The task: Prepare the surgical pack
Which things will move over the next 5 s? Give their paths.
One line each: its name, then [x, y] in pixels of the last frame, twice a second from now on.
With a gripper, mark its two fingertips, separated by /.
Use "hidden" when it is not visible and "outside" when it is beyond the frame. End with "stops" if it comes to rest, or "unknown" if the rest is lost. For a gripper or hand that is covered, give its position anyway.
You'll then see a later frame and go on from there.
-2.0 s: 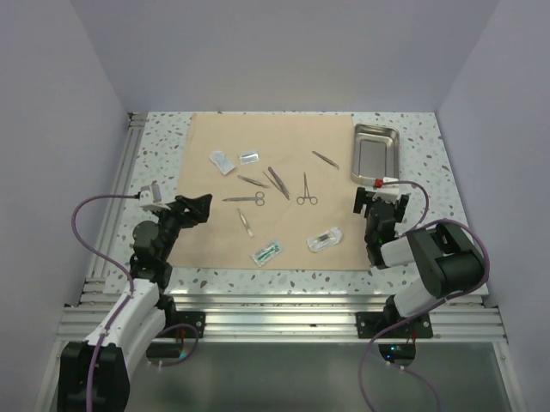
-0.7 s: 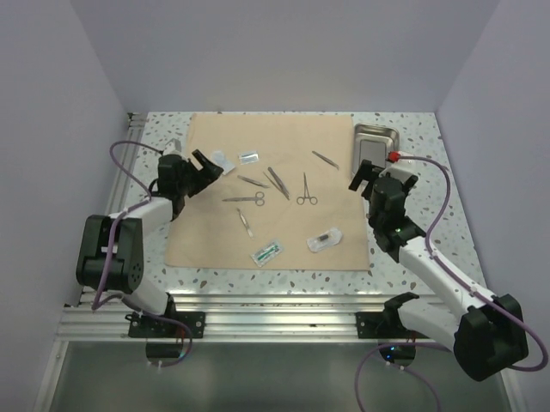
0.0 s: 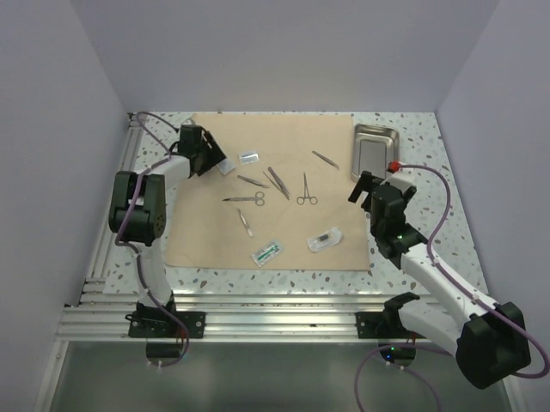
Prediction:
white gauze packet: [222, 162] [223, 165] [223, 170] [253, 146] [264, 140] [269, 141] [275, 142] [291, 155] [319, 172] [362, 185] [373, 192]
steel tray: [376, 154] [376, 154] [376, 154] [376, 154] [379, 161] [383, 169] [387, 177] [389, 189] stops
robot's left gripper: [211, 167]/[225, 157] [217, 164]/[231, 158] [224, 168]/[226, 167] [258, 142]/[260, 142] [264, 142]/[267, 142] [264, 136]/[267, 136] [271, 141]/[274, 141] [291, 155]/[294, 156] [317, 172]/[320, 172] [363, 188]/[366, 188] [381, 185]/[395, 185]
robot's right gripper: [359, 184]/[388, 193] [357, 185]/[386, 194] [350, 188]/[378, 196] [352, 175]/[379, 183] [348, 158]/[362, 160] [354, 167]/[358, 167] [362, 184]/[363, 184] [365, 203]/[369, 203] [365, 198]/[376, 199] [392, 178]/[402, 183] [397, 174]/[407, 179]

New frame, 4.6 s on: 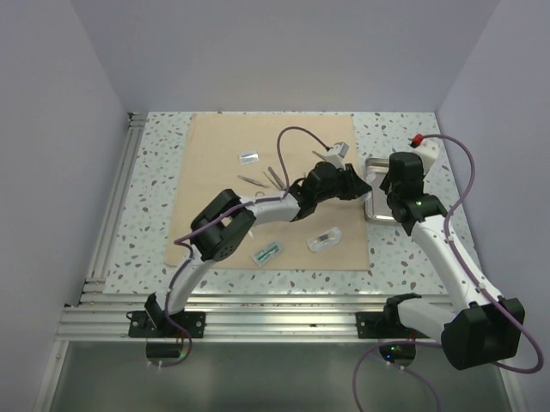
white gauze packet: [368, 186] [374, 192] [380, 199] [383, 203] [383, 203] hidden hidden [383, 203] stops
slim steel tweezers: [326, 160] [326, 160] [326, 160] [326, 160] [326, 160] [326, 160] [326, 160] [335, 157] [374, 173] [344, 163] [330, 179]
robot's left gripper: [368, 188]/[371, 188] [378, 187]/[393, 186] [328, 150]/[348, 150] [261, 169]/[290, 171] [232, 195]/[260, 195] [234, 192]/[261, 193] [228, 196]/[254, 196] stops
robot's right gripper: [393, 178]/[403, 182] [397, 174]/[408, 179] [372, 160]/[386, 164] [332, 156]/[350, 153] [325, 158]/[338, 153] [325, 164]/[336, 159] [328, 162]/[330, 161] [337, 161]/[339, 161] [375, 175]/[377, 175] [346, 166]/[348, 166] [323, 193]/[345, 189]

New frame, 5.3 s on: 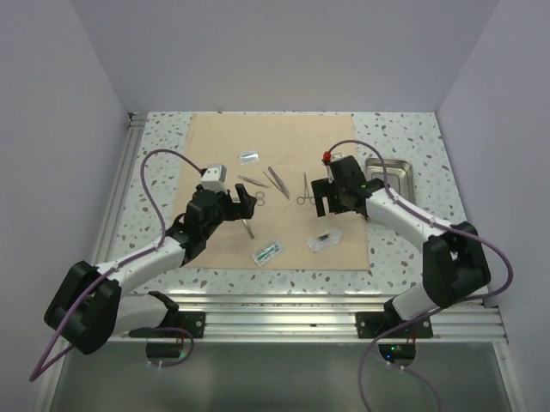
clear pouch with dark item: [325, 239] [325, 239] [325, 239] [326, 240] [334, 240] [355, 214] [376, 199] [385, 196] hidden hidden hidden
robot's left gripper: [229, 198]/[254, 198] [265, 205]/[287, 217] [312, 222]/[327, 243] [311, 232]/[322, 248] [320, 245]/[321, 247] [342, 228]/[343, 229] [374, 205]/[375, 205] [373, 193]/[390, 193] [306, 176]/[329, 181] [258, 218]/[282, 232] [254, 235]/[274, 249]
robot's right gripper: [320, 210]/[344, 204] [332, 222]/[359, 230] [358, 196]/[387, 213] [366, 194]/[395, 212] [369, 195]/[397, 213] [381, 185]/[408, 206] [386, 171]/[411, 194] [389, 168]/[415, 191] [374, 169]/[403, 187] [350, 182]/[380, 192] [347, 183]/[376, 192]

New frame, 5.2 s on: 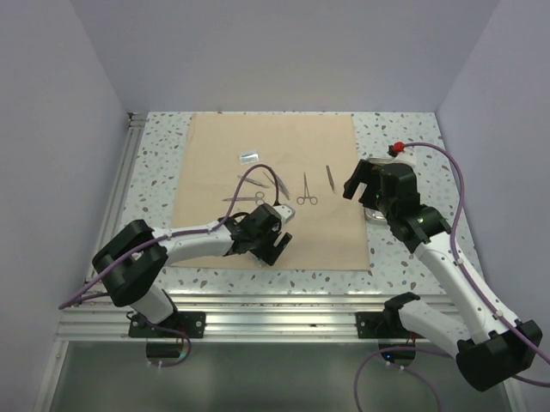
green-printed packet: [267, 252] [270, 254] [275, 256] [278, 258] [278, 258] [278, 258] [278, 258] hidden hidden hidden [338, 209]
robot's left gripper: [258, 242]/[276, 256] [264, 246]/[275, 255] [272, 250]/[280, 255] [267, 237]/[281, 245] [252, 243]/[267, 248] [264, 243]/[281, 253] [267, 249]/[282, 260] [274, 252]/[285, 262] [276, 253]/[281, 257] [281, 234]/[286, 237] [342, 207]/[346, 209]
robot's right gripper: [347, 183]/[376, 192] [346, 185]/[376, 193] [343, 188]/[372, 196] [321, 207]/[345, 210] [298, 233]/[325, 243] [318, 212]/[345, 225] [330, 208]/[357, 222] [331, 210]/[358, 224] [330, 211]/[357, 225] [327, 211]/[354, 223] [374, 181]/[399, 201]

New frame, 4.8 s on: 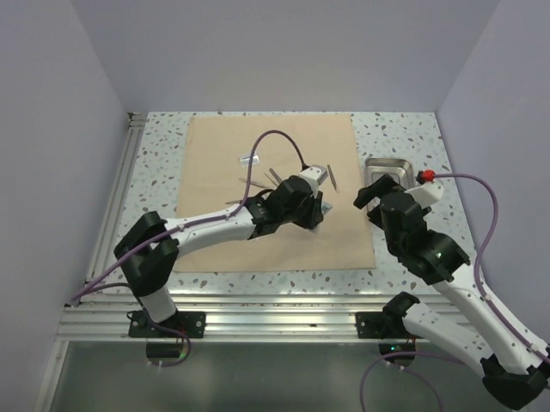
green-printed packet: [320, 216] [366, 198] [378, 203] [380, 204] hidden hidden hidden hidden hidden hidden hidden
robot's left gripper: [317, 216]/[322, 218] [374, 199]/[378, 199] [378, 192]/[390, 190] [351, 166]/[371, 167] [256, 147]/[282, 147] [238, 166]/[263, 166] [233, 162]/[258, 159] [238, 161]/[262, 156] [240, 160]/[259, 156] [247, 157]/[265, 154] [306, 151]/[325, 151]
robot's right gripper: [361, 190]/[387, 207] [384, 177]/[410, 198] [396, 173]/[423, 195] [394, 174]/[422, 195] [357, 175]/[390, 184] [350, 178]/[383, 185] stops

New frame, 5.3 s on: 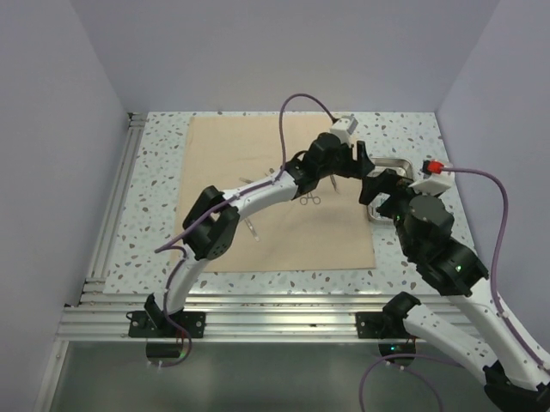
slim steel tweezers: [332, 178] [332, 178] [332, 178] [332, 178] [332, 178] [332, 178] [332, 178] [332, 178] [332, 178] [356, 180] [379, 182]
robot's left gripper: [355, 162]/[373, 166] [376, 183]/[391, 195] [377, 179]/[397, 195] [319, 141]/[345, 152] [246, 179]/[275, 183] [215, 199]/[245, 199] [211, 210]/[239, 210] [214, 208]/[242, 209] stops
robot's right gripper: [365, 176]/[398, 185] [383, 174]/[414, 186] [384, 173]/[416, 186] [375, 174]/[407, 185] [335, 169]/[367, 171] [338, 168]/[364, 170] [328, 170]/[343, 170] [329, 176]/[338, 175] [333, 178]/[334, 178] [350, 159]/[352, 159] [378, 181]/[379, 181]

